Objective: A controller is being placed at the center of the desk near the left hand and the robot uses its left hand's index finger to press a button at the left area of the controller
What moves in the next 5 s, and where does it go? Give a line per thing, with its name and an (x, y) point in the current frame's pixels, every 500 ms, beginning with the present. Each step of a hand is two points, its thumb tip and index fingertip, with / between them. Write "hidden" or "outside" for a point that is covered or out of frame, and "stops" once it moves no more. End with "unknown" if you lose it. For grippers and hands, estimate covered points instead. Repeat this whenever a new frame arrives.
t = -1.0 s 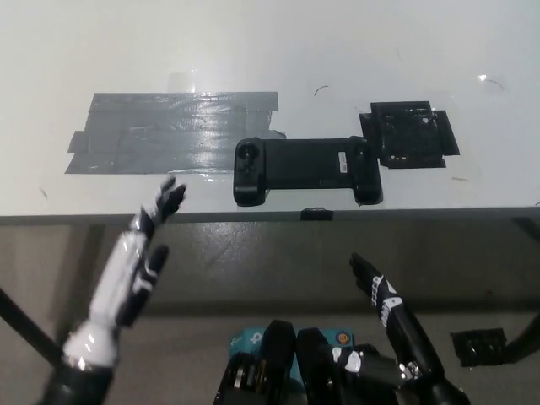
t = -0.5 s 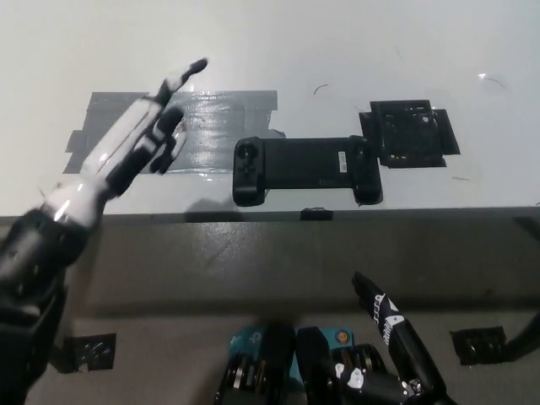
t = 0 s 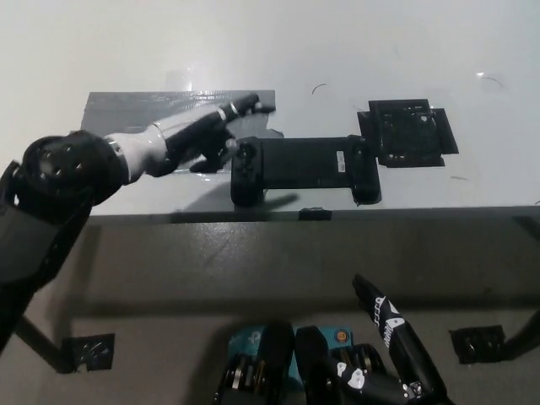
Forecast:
left robot hand: (256, 98)/(273, 109) (249, 121)/(254, 151) (255, 122)/(254, 153) (269, 139)/(257, 170) (268, 140)/(258, 172) (253, 121)/(247, 156) (250, 123)/(245, 156) (250, 120)/(246, 157) (250, 124)/(242, 158) (250, 127)/(242, 160) (252, 132)/(243, 162)
right robot hand: (325, 362)/(357, 277) (323, 349)/(352, 267) (323, 345)/(348, 264) (322, 340)/(346, 260) (322, 334)/(344, 256) (323, 332)/(345, 255) (325, 329)/(346, 252) (324, 320)/(344, 246) (326, 315)/(344, 242) (328, 309)/(343, 239) (327, 300)/(342, 233)

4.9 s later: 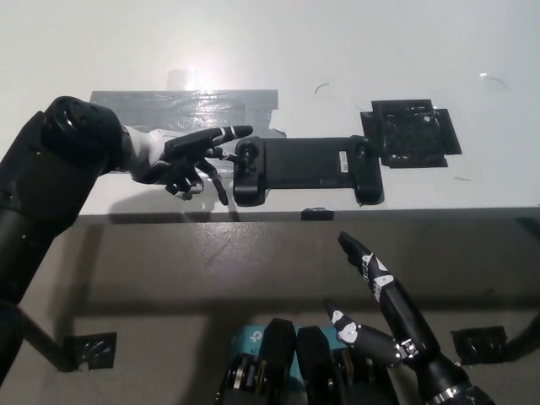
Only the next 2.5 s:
left robot hand: (251, 130)/(242, 161) (259, 140)/(248, 164) (262, 147)/(251, 164) (258, 132)/(257, 155) (261, 150)/(283, 167) (293, 293)/(296, 308)
right robot hand: (327, 301)/(342, 234) (327, 293)/(341, 228) (328, 291)/(341, 226) (329, 290)/(341, 226) (330, 297)/(342, 232) (326, 335)/(344, 254)

